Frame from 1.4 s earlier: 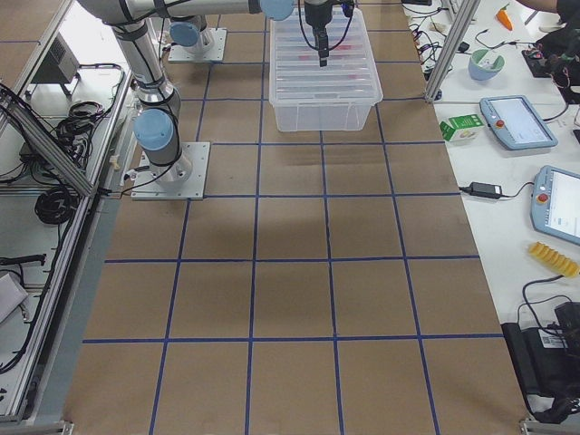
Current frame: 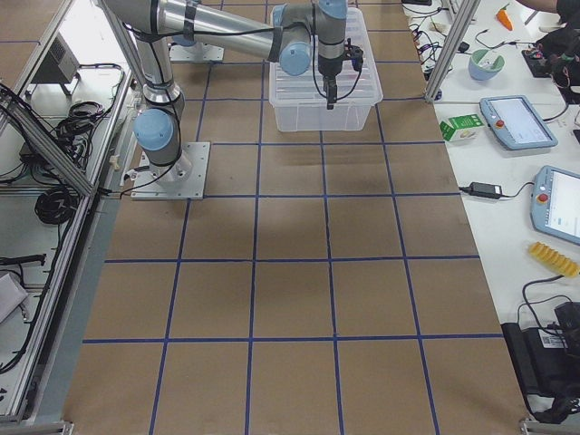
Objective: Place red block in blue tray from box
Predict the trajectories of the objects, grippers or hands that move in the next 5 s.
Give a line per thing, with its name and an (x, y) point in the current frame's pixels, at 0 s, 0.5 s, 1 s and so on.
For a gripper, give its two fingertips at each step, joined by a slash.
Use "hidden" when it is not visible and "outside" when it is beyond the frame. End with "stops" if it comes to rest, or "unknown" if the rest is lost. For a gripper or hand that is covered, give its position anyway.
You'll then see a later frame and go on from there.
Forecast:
clear plastic box lid: (322, 54) (323, 60) (323, 66) (324, 74) (325, 85) (325, 88) stops
robot's left gripper: outside outside outside outside outside outside outside outside outside (307, 7)/(310, 18) (301, 25)/(308, 36)
robot's right gripper: (327, 90)/(330, 107) (328, 100)/(332, 117) (334, 113)/(338, 129) (336, 127)/(341, 143) (337, 138)/(340, 155) (336, 145)/(339, 164) (338, 137)/(341, 155) (329, 94)/(330, 114) (315, 56)/(314, 75) (319, 49)/(319, 68) (320, 50)/(319, 68)

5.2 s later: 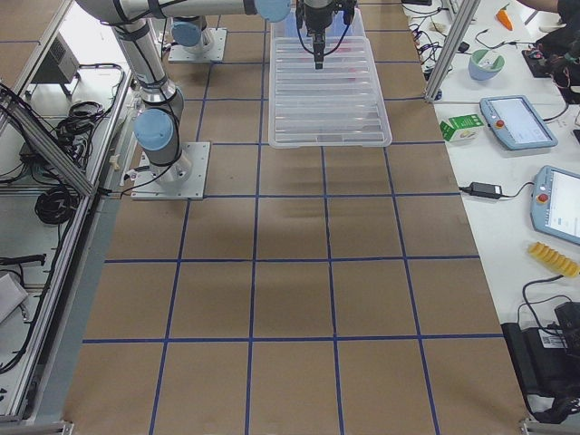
robot's left gripper: (299, 29)/(308, 40) (297, 40)/(306, 50) (297, 46)/(305, 56) (298, 52)/(306, 61) (302, 56)/(306, 61) (308, 45)/(311, 49) (316, 7)/(319, 11) outside (316, 12)/(317, 15) (314, 21)/(315, 24) (318, 1)/(319, 8)
robot's right gripper: (320, 50)/(319, 69) (320, 50)/(319, 69) (320, 50)/(319, 69) (319, 50)/(319, 69) (319, 50)/(319, 69) (319, 50)/(319, 69) (319, 50)/(319, 69) (319, 50)/(319, 69) (320, 51)/(320, 70) (330, 90)/(335, 111) (331, 142)/(335, 165)

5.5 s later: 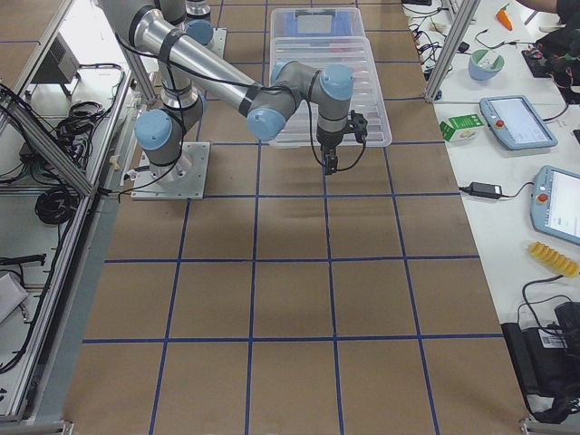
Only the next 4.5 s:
clear plastic box lid: (325, 90) (325, 82) (324, 74) (323, 66) (322, 61) (321, 55) stops
robot's right gripper: (325, 151)/(329, 174) (324, 147)/(327, 170) (323, 136)/(325, 158) (323, 121)/(324, 141) (320, 109)/(322, 128) (320, 104)/(321, 123) (327, 94)/(329, 113) (321, 54)/(324, 72) (314, 48)/(316, 65) (314, 48)/(316, 66)

